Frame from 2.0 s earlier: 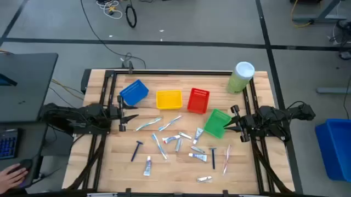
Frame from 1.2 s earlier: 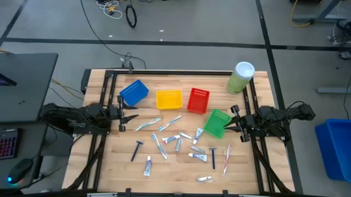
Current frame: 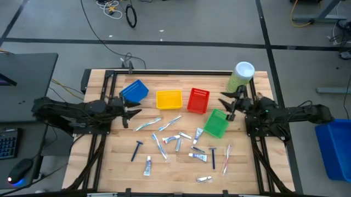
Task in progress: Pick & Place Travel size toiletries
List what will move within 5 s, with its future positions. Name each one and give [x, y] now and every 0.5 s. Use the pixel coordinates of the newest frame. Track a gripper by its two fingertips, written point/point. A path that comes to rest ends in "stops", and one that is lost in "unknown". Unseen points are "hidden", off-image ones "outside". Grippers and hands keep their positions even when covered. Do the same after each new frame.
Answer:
green and white toothbrush: [148, 124] [148, 124] [148, 124] [148, 124] [145, 113] [141, 100] [136, 90] [135, 89] [135, 92] stops
robot's left gripper: [141, 105]/[142, 110] [149, 116]/[151, 121] [150, 118]/[152, 123] [151, 122]/[152, 126] [152, 124]/[152, 124] [147, 98]/[148, 98] [136, 85]/[136, 85] [137, 86]/[137, 86] [136, 88]/[137, 89] [141, 81]/[146, 84] [159, 104]/[161, 108]
robot's right gripper: [218, 99]/[220, 93] [199, 107]/[201, 100] [198, 109]/[200, 100] [198, 108]/[200, 100] [198, 108]/[200, 101] [198, 105]/[199, 99] [199, 101]/[200, 96] [199, 101]/[200, 96] [199, 101]/[200, 97] [199, 101]/[200, 98] [200, 104]/[201, 101]

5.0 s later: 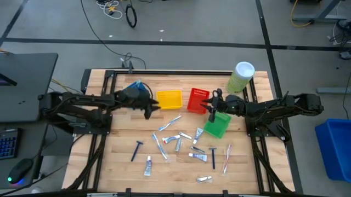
dark blue razor: [136, 150] [136, 150] [136, 150] [136, 150] [135, 149] hidden hidden hidden [168, 101] stops
robot's left gripper: [159, 104]/[161, 108] [159, 121]/[160, 126] [141, 147]/[145, 150] [134, 148]/[138, 151] [141, 145]/[141, 146] [162, 117]/[162, 118] [172, 98]/[172, 99] [167, 100]/[167, 101] [170, 96]/[170, 98] [172, 101]/[172, 103] [171, 103]/[171, 105]
robot's right gripper: [200, 104]/[201, 101] [201, 106]/[202, 103] [201, 106]/[202, 103] [200, 104]/[201, 101] [200, 102]/[201, 99] [201, 101]/[201, 98] [201, 102]/[202, 99] [202, 109]/[203, 107] [201, 115]/[202, 113] [197, 117]/[197, 112] [191, 126]/[191, 118]

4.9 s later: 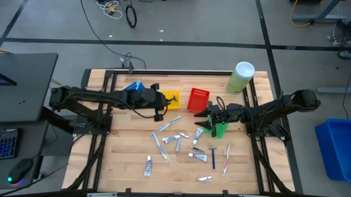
silver nail clipper: [185, 136] [185, 136] [185, 136] [185, 136] hidden [199, 99] [199, 99] [199, 101] hidden hidden [199, 101]
robot's left gripper: [170, 102]/[170, 103] [172, 107]/[172, 108] [170, 106]/[170, 108] [170, 107]/[170, 109] [169, 109]/[170, 110] [173, 112]/[173, 113] [174, 116]/[174, 118] [175, 116]/[175, 117] [174, 114]/[175, 115] [177, 108]/[177, 111] [177, 105]/[178, 111]
robot's right gripper: [194, 124]/[194, 116] [183, 132]/[184, 125] [184, 138]/[185, 131] [184, 135]/[184, 133] [187, 122]/[187, 120] [195, 101]/[197, 98] [198, 100]/[199, 99] [196, 101]/[199, 97] [189, 111]/[191, 104] [194, 141]/[193, 134] [206, 154]/[203, 147]

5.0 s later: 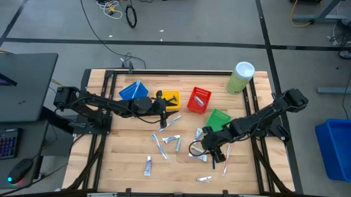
small toothpaste tube: [199, 156] [199, 156] [199, 156] [197, 156] [197, 156] [198, 149] hidden hidden hidden [217, 124] [217, 124]
robot's left gripper: [177, 105]/[178, 111] [177, 106]/[178, 111] [177, 106]/[178, 111] [176, 107]/[177, 112] [176, 107]/[177, 112] [176, 107]/[177, 112] [176, 107]/[177, 112] [176, 107]/[177, 112] [169, 112]/[170, 116] [167, 116]/[169, 120] [165, 118]/[167, 122]
robot's right gripper: [206, 154]/[203, 147] [202, 156]/[199, 148] [198, 162]/[195, 154] [197, 160]/[195, 153] [196, 158]/[195, 154] [198, 146]/[198, 144] [217, 122]/[218, 120] [215, 125]/[217, 120] [196, 120]/[197, 113] [189, 106]/[191, 99] [191, 97]/[193, 91]

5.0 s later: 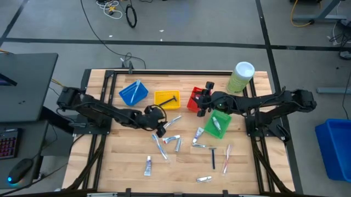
blue and white toothbrush: [170, 123] [170, 123] [171, 123] [167, 112] [150, 98] [140, 88] [139, 82] [138, 82] [135, 88] [134, 90] hidden
robot's left gripper: [165, 118]/[167, 122] [170, 121]/[172, 124] [170, 122]/[171, 123] [173, 116]/[173, 117] [148, 94]/[149, 94] [138, 84]/[138, 85] [138, 78]/[139, 78] [138, 84]/[139, 84] [135, 90]/[136, 90] [134, 89]/[137, 90] [145, 83]/[148, 85]
robot's right gripper: [191, 97]/[193, 91] [187, 93]/[189, 87] [187, 96]/[188, 90] [190, 102]/[191, 95] [191, 103]/[192, 97] [193, 108]/[194, 104] [193, 111]/[195, 107] stops

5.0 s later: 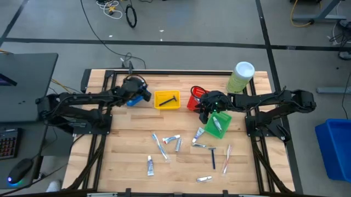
dark blue razor: [213, 158] [213, 158] [213, 158] [213, 158] [213, 158] [213, 158] [213, 158] [213, 157] [206, 159] [195, 135] [187, 110]
robot's left gripper: [145, 83]/[148, 85] [157, 95]/[159, 98] stops
robot's right gripper: [194, 111]/[195, 107] [191, 117]/[192, 111] [199, 147]/[199, 143] [217, 159]/[220, 156] [212, 158]/[216, 154] [212, 161]/[216, 157] [212, 159]/[215, 156] [213, 158]/[214, 157] [208, 160]/[208, 158] [187, 138]/[187, 136] [180, 104]/[181, 102]

